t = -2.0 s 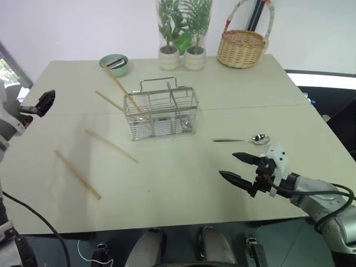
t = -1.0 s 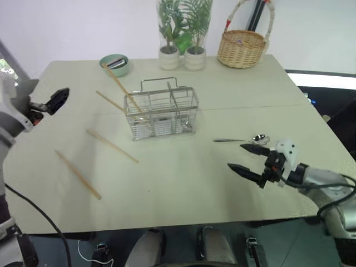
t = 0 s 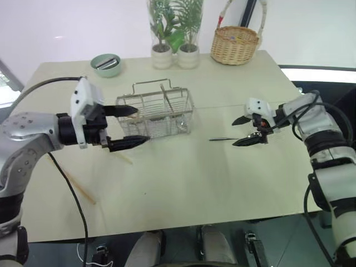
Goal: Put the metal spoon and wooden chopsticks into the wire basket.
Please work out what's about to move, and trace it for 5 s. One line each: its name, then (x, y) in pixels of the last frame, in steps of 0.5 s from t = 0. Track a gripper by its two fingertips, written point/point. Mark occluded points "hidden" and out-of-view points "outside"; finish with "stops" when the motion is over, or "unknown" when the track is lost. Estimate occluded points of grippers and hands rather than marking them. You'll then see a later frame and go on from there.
metal spoon: (238, 139) (239, 139) (238, 139) (238, 138) (237, 138) (233, 127) (215, 82) (178, 56) (166, 62) (171, 80) (176, 98)
wooden chopstick: (120, 111) (119, 110) (117, 112) (117, 112) (117, 112) (116, 112) (113, 113) stops
pale wooden chopstick: (126, 112) (133, 115) (130, 116) (130, 115) (129, 115) (128, 115) (123, 116) (121, 116) stops
left gripper: (139, 110)/(150, 138) (119, 85)/(134, 110) (120, 80)/(133, 108) (144, 128)/(147, 158) (149, 126)/(153, 155) (146, 118)/(152, 148) (134, 90)/(146, 119) (117, 68)/(135, 97) (95, 56)/(117, 86) (82, 42)/(108, 67) (70, 28)/(99, 49)
right gripper: (231, 125)/(232, 145) (231, 121)/(231, 141) (233, 122)/(233, 142) (236, 126)/(236, 146) (235, 129)/(232, 144) (232, 126)/(230, 130) (215, 84)/(213, 88) (177, 59)/(176, 62) (167, 67)/(166, 69) (185, 54)/(178, 63) (203, 40)/(190, 57)

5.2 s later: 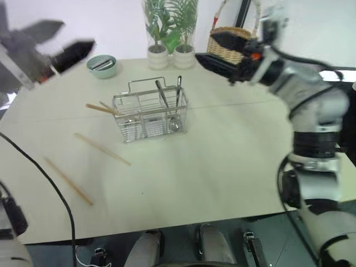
metal spoon: (177, 105) (181, 105) (186, 105) stops
wooden chopstick: (68, 181) (72, 178) (77, 174) (76, 175) (83, 169) (94, 117) (106, 55) (128, 45) (139, 82) (139, 87) (139, 91)
pale wooden chopstick: (103, 149) (107, 147) (111, 145) stops
wooden chopstick: (113, 113) (119, 112) (126, 110) (124, 111) (123, 112) (123, 111) (122, 110) (123, 110) (125, 110) stops
pale wooden chopstick: (120, 115) (125, 114) (131, 113) stops
left gripper: (65, 23)/(95, 42) (40, 66)/(69, 67) (47, 146)/(68, 144) (53, 156)/(76, 147) (62, 155)/(70, 151) outside outside outside (139, 36)/(148, 37) (82, 42)/(102, 40) (43, 63)/(71, 58)
right gripper: (210, 35)/(195, 55) (216, 84)/(212, 114) (216, 140)/(219, 172) (217, 137)/(216, 168) (219, 132)/(217, 162) (222, 121)/(217, 150) (225, 109)/(217, 137) (229, 96)/(217, 120) (231, 90)/(218, 112) (224, 94)/(213, 117) (217, 99)/(209, 123)

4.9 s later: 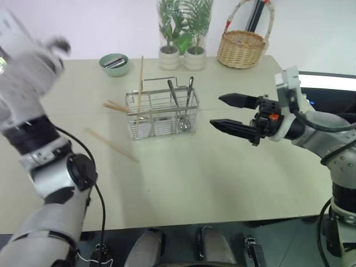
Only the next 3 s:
pale wooden chopstick: (112, 145) (110, 145) (111, 145) (89, 139) (65, 112) (72, 34) (135, 61)
left gripper: (36, 47)/(66, 43) (72, 123)/(95, 115) (82, 135)/(100, 129) (65, 125)/(73, 122) (44, 116)/(49, 113) outside (132, 1)/(136, 1)
right gripper: (218, 98)/(209, 121) (214, 103)/(207, 128) (213, 105)/(205, 131) (213, 106)/(205, 132) (213, 105)/(205, 131) (214, 102)/(207, 127) (217, 101)/(209, 126)

